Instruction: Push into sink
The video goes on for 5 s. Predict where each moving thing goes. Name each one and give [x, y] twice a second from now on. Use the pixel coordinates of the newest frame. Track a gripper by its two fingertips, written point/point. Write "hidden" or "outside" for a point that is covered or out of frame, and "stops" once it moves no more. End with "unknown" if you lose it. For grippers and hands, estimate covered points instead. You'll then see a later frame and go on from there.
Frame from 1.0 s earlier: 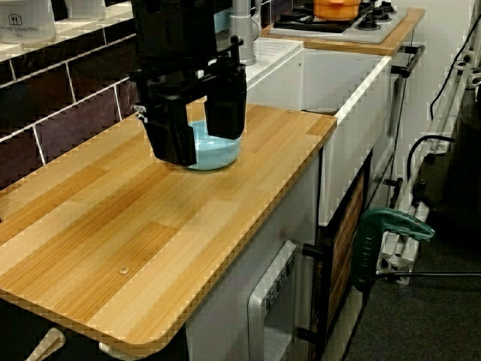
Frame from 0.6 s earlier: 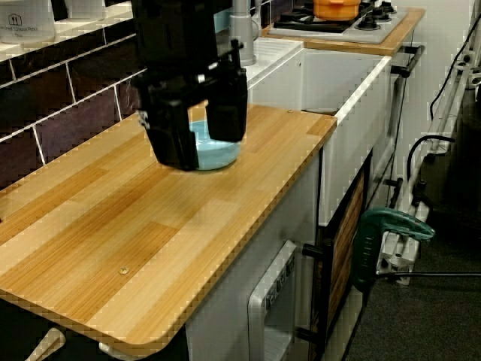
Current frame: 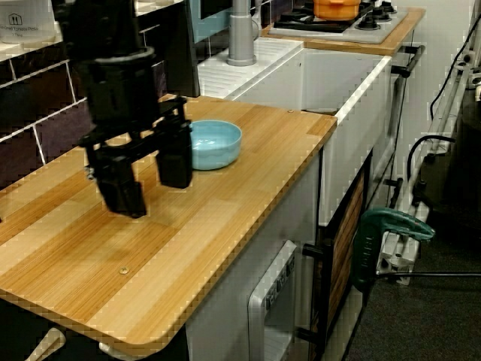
light blue bowl: [207, 145] [207, 145] [207, 145] [207, 145] [208, 144] [210, 142] [212, 140] [221, 133] [226, 129] [225, 128] [228, 125]
black robot gripper: [135, 216]/[174, 187] [120, 214]/[161, 186] [132, 214]/[170, 188] [143, 215]/[179, 189] [151, 210]/[185, 186] [153, 198]/[186, 177] [156, 187]/[187, 167] [187, 170]/[218, 152] [197, 162]/[228, 144] [176, 166]/[209, 148] [170, 165]/[203, 148]

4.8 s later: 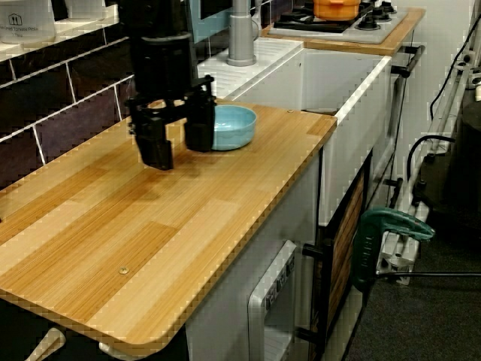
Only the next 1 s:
light blue bowl: [225, 128] [233, 122] [242, 116]
black robot gripper: [164, 168]/[198, 150] [178, 160]/[210, 144] [193, 151]/[222, 137]

